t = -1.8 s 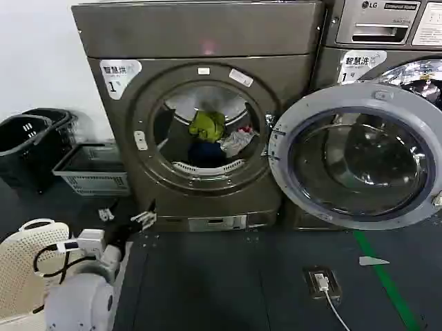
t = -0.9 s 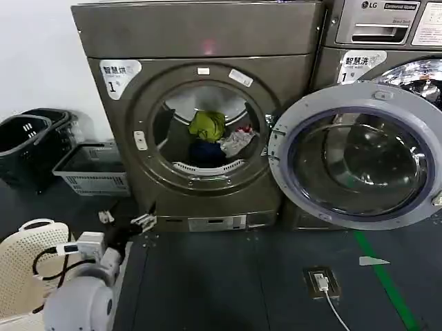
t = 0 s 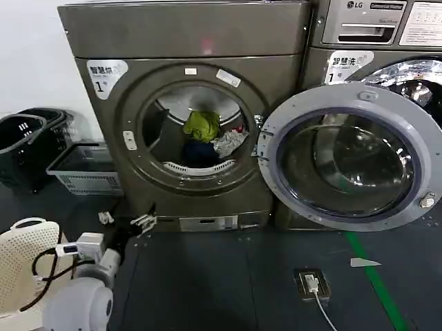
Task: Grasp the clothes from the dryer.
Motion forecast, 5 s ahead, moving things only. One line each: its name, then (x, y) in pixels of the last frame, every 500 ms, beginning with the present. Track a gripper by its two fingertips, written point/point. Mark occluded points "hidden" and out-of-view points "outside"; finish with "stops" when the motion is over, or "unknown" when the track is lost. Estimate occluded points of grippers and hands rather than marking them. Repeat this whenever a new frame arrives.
navy blue garment: (200, 153) (195, 153) (190, 153) (186, 153) (185, 153) (183, 153) (182, 156) (181, 161) (180, 165) (179, 170) (178, 176)
light grey garment: (230, 143) (224, 143) (219, 143) (214, 144) (212, 144) (210, 144) (209, 147) (209, 152) (209, 156) (210, 161) (209, 167)

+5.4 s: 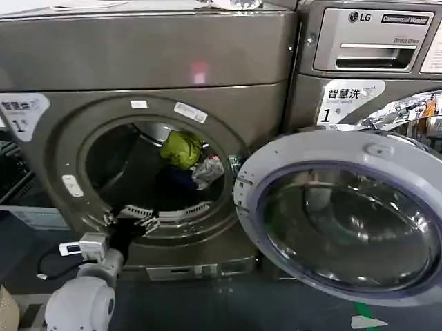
navy blue garment: (176, 181) (175, 190) (174, 199) (174, 207) stops
light grey garment: (208, 172) (208, 181) (207, 191) (205, 200) (205, 205) stops
robot gripper: (124, 201)/(159, 204) (124, 202)/(159, 205) (124, 203)/(159, 205) (124, 204)/(160, 206) (125, 204)/(160, 206) (130, 201)/(163, 203) (138, 197)/(168, 199) (146, 190)/(174, 193) (155, 190)/(178, 199) (164, 192)/(182, 208) (175, 198)/(169, 220)

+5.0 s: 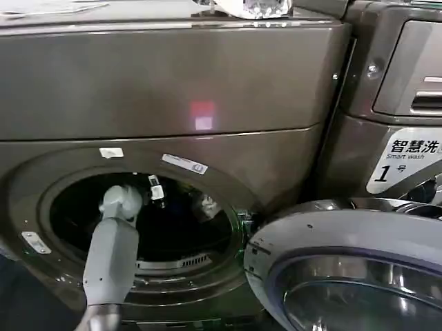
navy blue garment: (175, 210) (175, 210) (175, 210) (174, 211) (173, 212) (173, 212) (172, 212) (171, 209) (164, 208) stops
light grey garment: (205, 206) (205, 206) (205, 206) (205, 206) (204, 208) (203, 208) (202, 208) (200, 209) (192, 206) stops
robot gripper: (175, 198)/(169, 220) (178, 202)/(163, 223) (179, 203)/(163, 224) (178, 204)/(163, 224) (172, 209)/(162, 221) (168, 212)/(165, 216) (167, 212)/(165, 215) (171, 203)/(168, 205) (161, 191)/(163, 192) (158, 188)/(161, 188) (158, 188)/(161, 188)

